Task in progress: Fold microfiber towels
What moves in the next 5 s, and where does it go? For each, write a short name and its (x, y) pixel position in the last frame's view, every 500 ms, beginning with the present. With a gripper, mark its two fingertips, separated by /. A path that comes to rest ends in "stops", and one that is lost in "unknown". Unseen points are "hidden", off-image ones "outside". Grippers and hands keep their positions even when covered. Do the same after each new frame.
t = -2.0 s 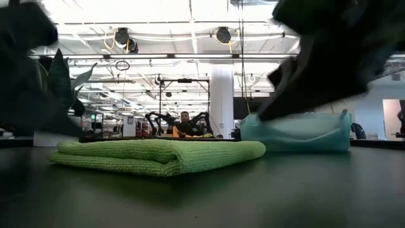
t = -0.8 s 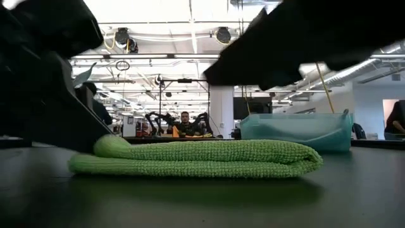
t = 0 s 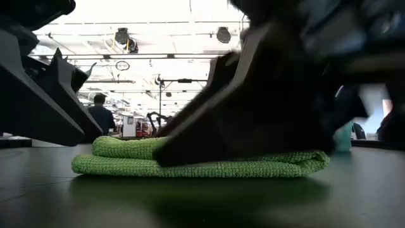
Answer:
green microfiber towel: (200, 158) (199, 142) (197, 126) (195, 111) (190, 103) (186, 102) (193, 120) (194, 119) (195, 127) (195, 133) (193, 135)
left gripper: (81, 139)/(101, 136) (86, 141)/(104, 138) (91, 142)/(106, 139) (96, 143)/(108, 141) (99, 143)/(110, 141) (102, 143)/(112, 141) (87, 135)/(92, 131) (114, 153)/(118, 148) (124, 158)/(128, 153) (124, 157)/(128, 152) (117, 153)/(122, 150)
right gripper: (157, 158)/(154, 136) (163, 132)/(160, 112) (170, 106)/(165, 88) (174, 81)/(168, 67) (166, 62)/(162, 52) (158, 59)/(154, 53) (164, 96)/(161, 90) (161, 93)/(158, 87) (162, 108)/(158, 103) (162, 123)/(159, 118) (162, 126)/(158, 122)

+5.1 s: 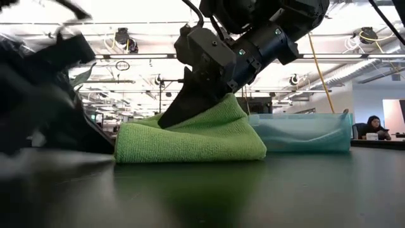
green microfiber towel: (192, 135) (194, 136) (195, 137) (195, 137) (195, 143) (193, 143) (193, 144) (201, 146) (202, 146) (197, 143) (182, 146)
left gripper: (116, 153)/(120, 149) (111, 136)/(115, 132) (106, 119)/(110, 116) (146, 122)/(151, 117) (154, 128)/(158, 125) (149, 134)/(154, 130) (147, 132)/(151, 129) (135, 125)/(140, 122) (150, 134)/(154, 130) (161, 114)/(166, 110) (137, 139)/(145, 135)
right gripper: (161, 127)/(158, 122) (161, 129)/(158, 125) (161, 132)/(159, 127) (181, 84)/(177, 72) (212, 122)/(209, 117) (219, 121)/(216, 117) (206, 129)/(203, 125) (221, 137)/(219, 134) (216, 136)/(214, 132) (214, 115)/(210, 110) (206, 123)/(203, 119)

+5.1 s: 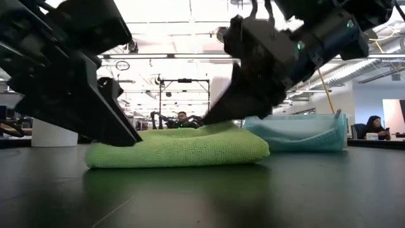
green microfiber towel: (179, 147) (184, 146) (168, 148) (169, 147) (167, 146) (164, 146) (168, 137) (200, 102) (258, 61) (271, 107) (276, 116)
left gripper: (132, 144)/(141, 140) (149, 135)/(153, 131) (118, 142)/(125, 138) (127, 115)/(132, 110) (135, 138)/(139, 135) (133, 139)/(137, 136) (126, 142)/(130, 138) (110, 150)/(115, 145) (105, 147)/(111, 142) stops
right gripper: (205, 124)/(202, 120) (215, 136)/(212, 133) (206, 113)/(203, 108) (170, 87)/(170, 74) (171, 145)/(158, 120) (166, 162)/(153, 130) (162, 139)/(165, 114) (195, 82)/(201, 69) (246, 44)/(250, 42) (264, 93)/(270, 91) (268, 112)/(273, 108)

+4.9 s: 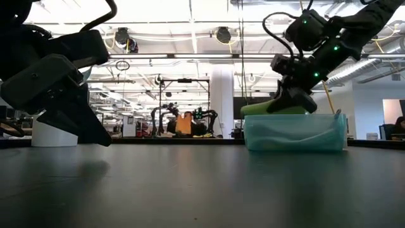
green microfiber towel: (274, 115) (283, 121) (287, 123) (288, 123) (288, 124) (288, 124) (289, 125) (291, 127) stops
left gripper: (107, 146)/(113, 141) (108, 145)/(113, 141) (108, 145)/(113, 141) (112, 142)/(117, 138) (113, 141)/(118, 137) (113, 141)/(118, 137) (114, 141)/(119, 137) (114, 141)/(120, 136) (115, 140)/(121, 135) stops
right gripper: (268, 111)/(274, 106) (271, 117)/(270, 114) (274, 111)/(271, 107) (265, 115)/(262, 112) (256, 123)/(255, 120) (272, 114)/(270, 112) (281, 120)/(279, 118) (285, 127)/(283, 124) (291, 126)/(288, 124) (291, 120)/(288, 118) (272, 111)/(269, 109)

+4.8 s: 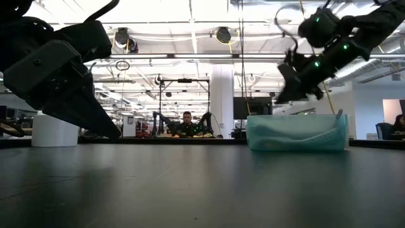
left gripper: (116, 139)/(121, 134) (118, 136)/(123, 131) (118, 136)/(123, 131) (119, 136)/(124, 131) (120, 136)/(125, 130) (120, 136)/(125, 130) (120, 135)/(125, 130) (119, 135)/(124, 130) (119, 133)/(124, 128) (123, 128)/(129, 122) (124, 127)/(130, 121)
right gripper: (278, 104)/(275, 102) (263, 122)/(261, 119) (265, 109)/(262, 106) (296, 120)/(293, 118) (287, 130)/(284, 128) (269, 113)/(267, 111) (259, 118)/(257, 115) (259, 111)/(257, 108) (283, 89)/(280, 86) (323, 73)/(319, 69) (337, 59)/(333, 54)

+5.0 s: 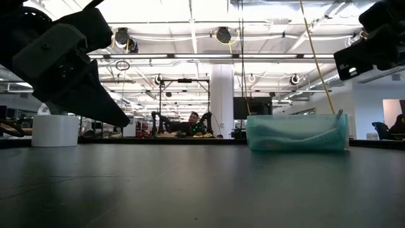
left gripper: (124, 127)/(130, 121) (140, 108)/(146, 102) (113, 62)/(117, 54) (100, 60)/(103, 54) (98, 60)/(100, 56) (99, 68)/(102, 64) (100, 74)/(102, 70) stops
right gripper: (337, 59)/(333, 54) (330, 48)/(327, 44) (329, 54)/(327, 51) (328, 57)/(326, 54) (328, 61)/(325, 57) (327, 62)/(325, 58) (318, 57)/(316, 54) stops

